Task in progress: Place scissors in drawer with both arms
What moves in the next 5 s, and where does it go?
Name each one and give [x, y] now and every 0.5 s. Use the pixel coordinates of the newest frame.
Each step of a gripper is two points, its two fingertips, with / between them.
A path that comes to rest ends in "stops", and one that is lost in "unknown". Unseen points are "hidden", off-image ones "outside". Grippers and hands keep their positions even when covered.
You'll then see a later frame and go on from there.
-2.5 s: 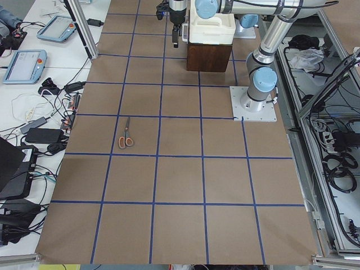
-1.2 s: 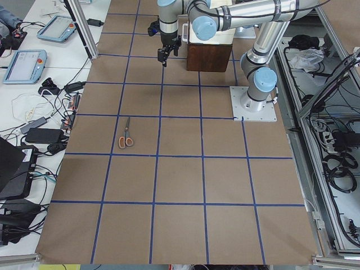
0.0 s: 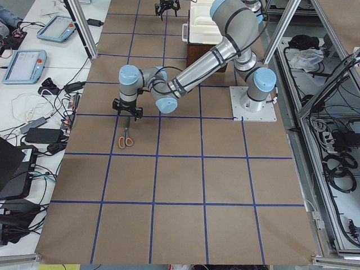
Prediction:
robot's left gripper: [121, 114]/[136, 119] [121, 125]/[135, 130] [121, 129]/[135, 130] [117, 129]/[132, 129] [118, 130]/[133, 131] [119, 131]/[133, 132] [120, 132]/[133, 133] [123, 134]/[133, 135] [125, 135]/[131, 135] [124, 134]/[131, 135] [122, 129]/[129, 130]
robot's right gripper: [164, 21]/[177, 17] [167, 32]/[180, 28] [169, 36]/[181, 32] [172, 36]/[184, 32] [173, 37]/[185, 33] [174, 38]/[185, 33] [174, 39]/[186, 34] [174, 40]/[186, 35] [175, 41]/[186, 36] [172, 42]/[184, 37] [169, 41]/[181, 37]

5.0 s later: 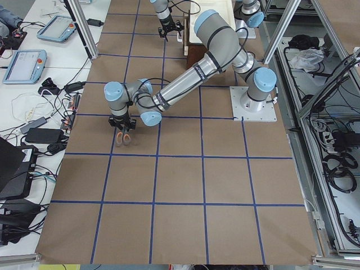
orange-handled scissors: [124, 131] [126, 121] [127, 111] [130, 99] [137, 85] [140, 77] [142, 73] [144, 69] [148, 66] [153, 63] [155, 61]
wooden drawer with white handle: [196, 36] [193, 36] [190, 36] [187, 36] [183, 36] [180, 36] [177, 36] [174, 36] stops
robot's left gripper: [122, 130]/[129, 131] [123, 119]/[130, 120] [125, 112]/[131, 113] [129, 99]/[136, 100] [137, 84]/[143, 85] [138, 76]/[145, 77] [140, 72]/[146, 73] [141, 70]/[148, 71] [147, 68]/[153, 68] [150, 65]/[157, 65] [152, 61]/[158, 60]
robot's right gripper: [169, 41]/[181, 37] [166, 40]/[178, 36] [164, 40]/[176, 36] [161, 41]/[173, 36] [158, 40]/[170, 36] [156, 40]/[168, 36] [154, 39]/[166, 35] [152, 40]/[164, 36] [151, 38]/[163, 34] [149, 38]/[161, 34] [148, 39]/[160, 35]

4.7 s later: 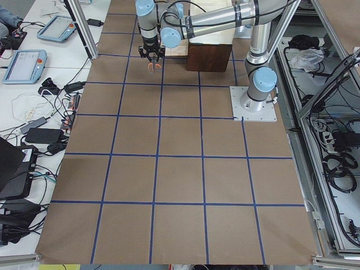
orange-handled scissors: [154, 61] [155, 60] [156, 59] [160, 54] [168, 44] [175, 34] stops
robot's left gripper: [151, 62]/[158, 62] [152, 61]/[159, 60] [153, 61]/[160, 61] [154, 58]/[160, 58] [161, 46]/[167, 46] [171, 36]/[177, 35] [173, 34]/[178, 33] [173, 33]/[178, 33] [173, 34]/[178, 34] stops
robot's right gripper: [148, 39]/[160, 34] [148, 39]/[160, 35] [148, 32]/[161, 28] [149, 20]/[161, 14] [150, 2]/outside outside outside outside outside outside outside

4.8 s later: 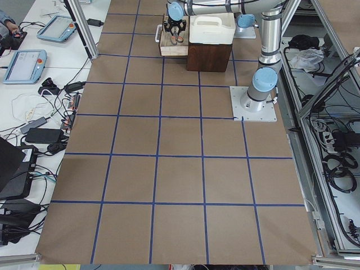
robot's left gripper: [173, 37]/[178, 36] [174, 38]/[179, 37] [175, 39]/[180, 39] [175, 40]/[180, 39] [175, 40]/[180, 39] [175, 39]/[180, 39] [175, 39]/[181, 39] [175, 39]/[181, 38] [172, 34]/[180, 34] [167, 24]/[176, 24] [156, 26]/[167, 23]

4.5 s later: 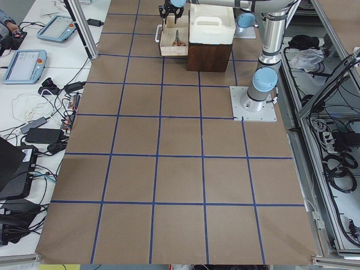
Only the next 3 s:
robot's left gripper: [166, 24]/[175, 24] [156, 26]/[167, 23] [165, 29]/[172, 21] [171, 38]/[175, 27] [174, 37]/[176, 26] stops

